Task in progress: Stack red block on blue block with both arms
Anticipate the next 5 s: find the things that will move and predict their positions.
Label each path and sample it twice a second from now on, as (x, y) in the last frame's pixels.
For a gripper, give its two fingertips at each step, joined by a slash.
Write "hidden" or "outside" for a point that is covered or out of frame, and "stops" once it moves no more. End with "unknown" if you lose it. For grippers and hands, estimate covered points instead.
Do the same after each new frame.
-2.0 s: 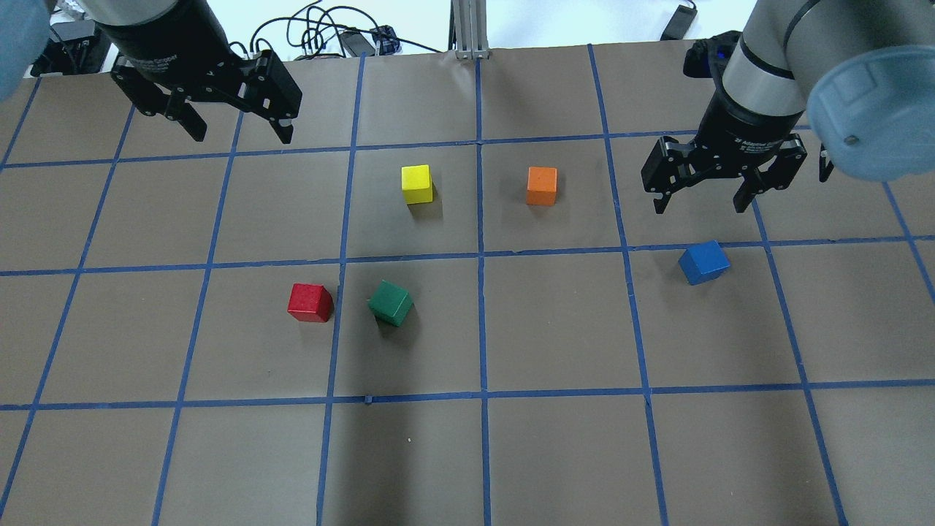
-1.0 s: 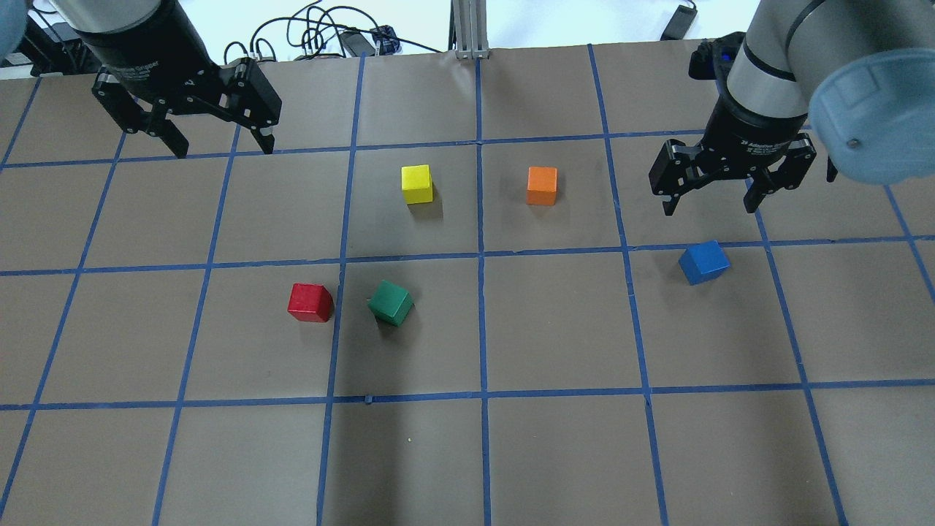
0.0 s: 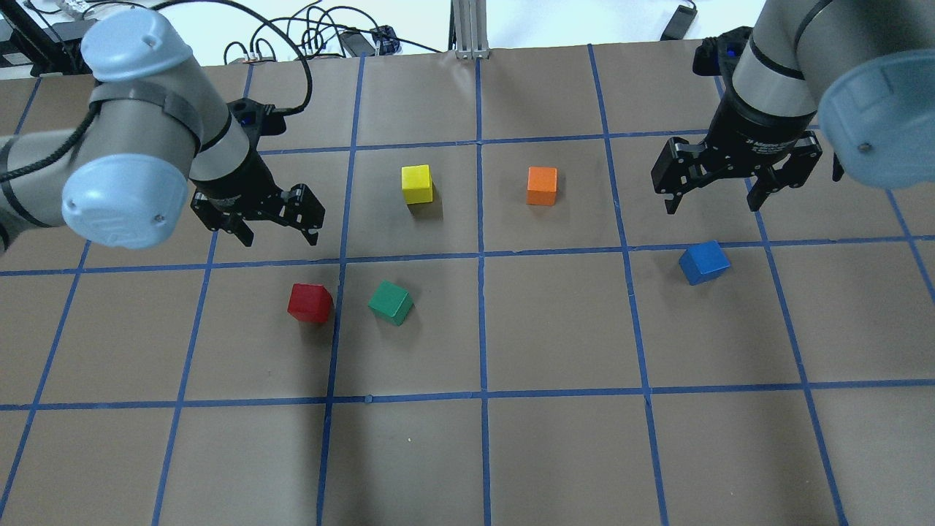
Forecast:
red block: (310, 302) (310, 302) (309, 302) (305, 298) (312, 255) (408, 217) (468, 233) (482, 241) stops
robot's left gripper: (248, 238)/(308, 236) (268, 288)/(321, 292) (276, 300)/(326, 309) (285, 299)/(321, 305) (289, 255)/(320, 258) (388, 214)/(421, 213) (456, 232)/(487, 231) (464, 241)/(494, 240) (451, 232)/(502, 230) (389, 166)/(448, 168) (296, 157)/(360, 166)
robot's right gripper: (671, 208)/(747, 206) (672, 209)/(747, 206) (671, 212)/(746, 210) (669, 216)/(744, 214) (669, 218)/(744, 216) (669, 222)/(743, 220) (669, 222)/(744, 220) (669, 223)/(744, 221) (679, 221)/(756, 218) (676, 219)/(751, 216) (662, 231)/(734, 229)

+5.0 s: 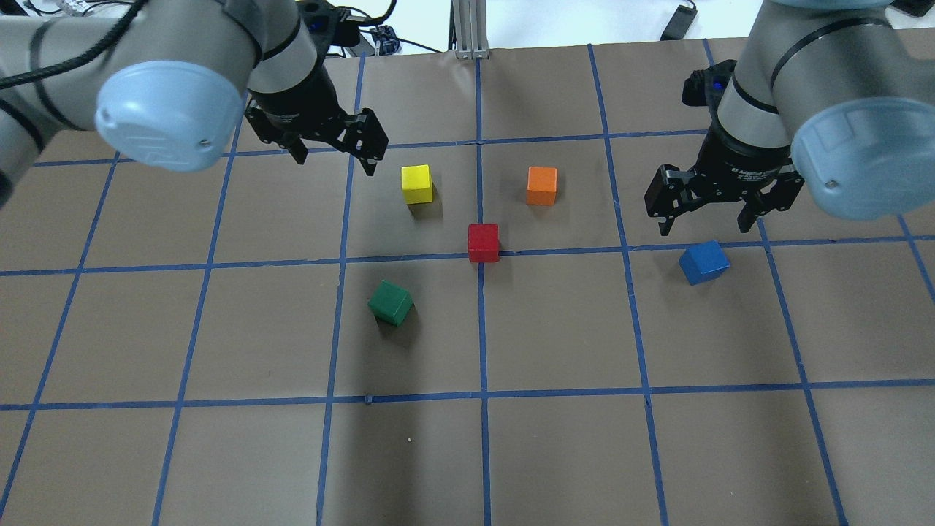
red block: (484, 243) (484, 243) (484, 243) (484, 243) (484, 243) (484, 243) (484, 239) (484, 231) (504, 199) (596, 166) (671, 170)
robot's left gripper: (291, 157)/(356, 166) (229, 164)/(303, 172) (221, 152)/(294, 156) (219, 138)/(293, 143) stops
robot's right gripper: (658, 231)/(730, 230) (567, 215)/(629, 215) (502, 205)/(559, 207) (469, 199)/(525, 198) (475, 221)/(529, 218) (469, 233)/(520, 235) (459, 246)/(508, 249) (468, 248)/(498, 251) (480, 207)/(512, 210) (574, 161)/(611, 164) (669, 178)/(707, 178)

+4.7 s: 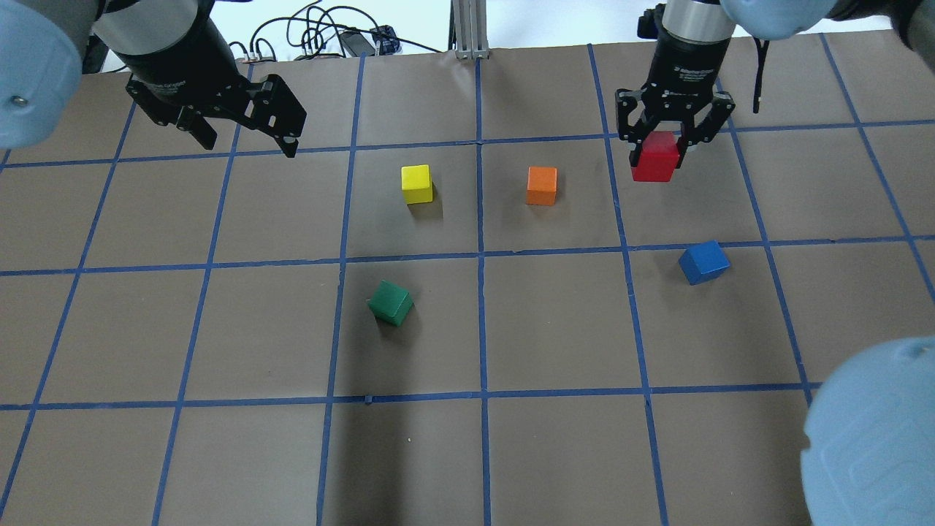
red block: (656, 158) (686, 183) (716, 207) (722, 222) (720, 232) (722, 234) (723, 239) (724, 242) (720, 242) stops
robot's right gripper: (630, 165)/(668, 166) (698, 191)/(734, 189) (707, 216)/(741, 212) (704, 235)/(737, 231) (702, 241)/(734, 236) (710, 246)/(741, 240) (710, 252)/(740, 246) (708, 251)/(739, 245) (705, 252)/(736, 245) (700, 254)/(730, 248) (698, 259)/(730, 253)

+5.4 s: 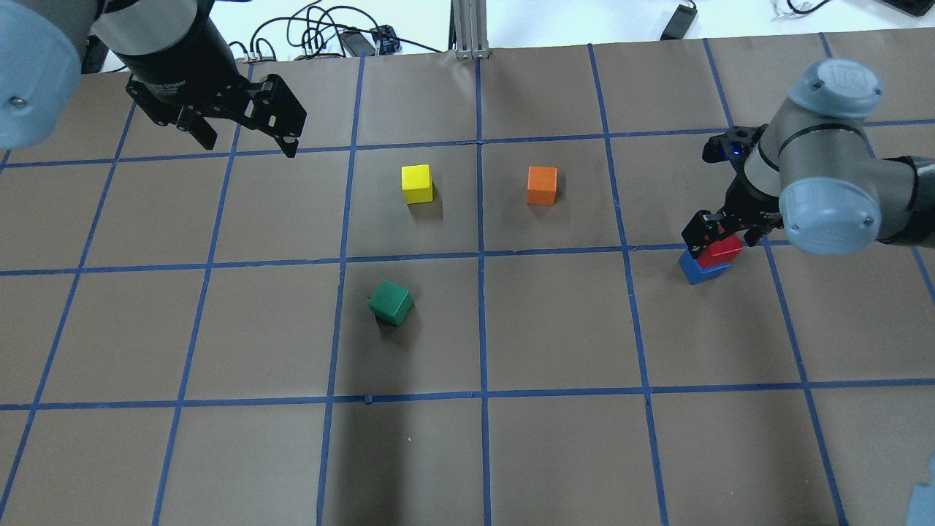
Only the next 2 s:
robot's right gripper: (694, 255)/(745, 245) (712, 228)/(768, 217) (703, 184)/(772, 177) (644, 183)/(717, 176) (639, 183)/(714, 182)

